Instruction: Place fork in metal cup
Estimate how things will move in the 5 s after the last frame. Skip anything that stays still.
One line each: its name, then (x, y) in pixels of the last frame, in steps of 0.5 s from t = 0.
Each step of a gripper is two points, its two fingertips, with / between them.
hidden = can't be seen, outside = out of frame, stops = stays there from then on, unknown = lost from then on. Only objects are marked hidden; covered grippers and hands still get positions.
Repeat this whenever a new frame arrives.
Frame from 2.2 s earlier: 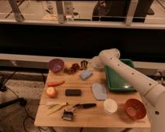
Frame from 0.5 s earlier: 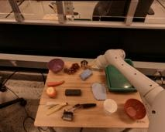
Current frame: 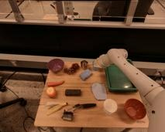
fork: (87, 64) (87, 64) (86, 63) (86, 63) (85, 63) (84, 63) (83, 63) (85, 62) (86, 62) hidden hidden
robot's right gripper: (94, 64)/(94, 63) (95, 64)/(95, 63) (94, 62)/(94, 61) (90, 61)/(90, 60) (88, 60)/(87, 60) (86, 59)/(86, 59) (85, 60)/(84, 59) (86, 59)/(86, 58) (87, 57)/(86, 57) (89, 58)/(89, 58) (90, 57)/(90, 56)

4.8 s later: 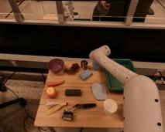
fork: hidden hidden (86, 60) (83, 60) (80, 62) (82, 63) (82, 63) (81, 63) (82, 63) stops
robot's right gripper: (90, 58)/(90, 57) (90, 56)/(89, 55) (89, 56)/(89, 55) (85, 55)/(85, 54) (83, 58)/(83, 57) (82, 60)/(81, 59) (81, 60)/(81, 59) (83, 60)/(83, 59) (84, 60)/(84, 59) (84, 60)/(84, 59) (85, 61)/(85, 60)

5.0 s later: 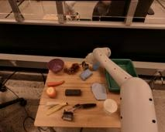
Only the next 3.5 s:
robot's right gripper: (85, 61)/(85, 60) (84, 61)/(84, 60) (83, 61)/(83, 60) (84, 61)/(83, 60) (84, 61)/(84, 61) (85, 62)/(84, 61) (86, 65)/(83, 57) (87, 67)/(82, 54)

